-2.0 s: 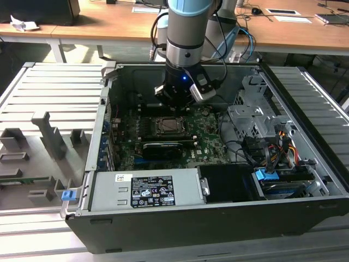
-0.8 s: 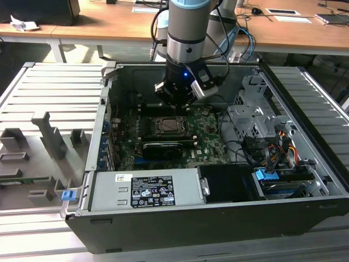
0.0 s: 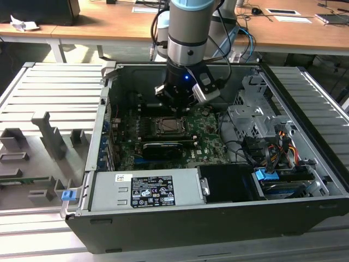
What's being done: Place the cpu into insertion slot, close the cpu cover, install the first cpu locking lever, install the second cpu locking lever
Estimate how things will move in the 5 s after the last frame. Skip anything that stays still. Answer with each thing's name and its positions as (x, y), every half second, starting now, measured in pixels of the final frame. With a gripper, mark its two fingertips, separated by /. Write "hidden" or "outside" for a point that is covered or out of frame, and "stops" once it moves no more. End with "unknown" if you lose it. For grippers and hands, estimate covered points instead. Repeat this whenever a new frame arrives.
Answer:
metal cpu locking lever: (170, 127) (170, 127) (170, 127) (170, 127) (170, 128) (168, 131) (168, 132) stops
gripper: (178, 118)/(178, 118) (178, 122)/(178, 122) (178, 126)/(178, 126) (178, 129)/(178, 129) (172, 130)/(171, 130) (163, 134)/(163, 134) (161, 134)/(161, 134) (160, 135)/(160, 135) (157, 135)/(157, 135) (156, 136)/(156, 136) (155, 138)/(155, 138)

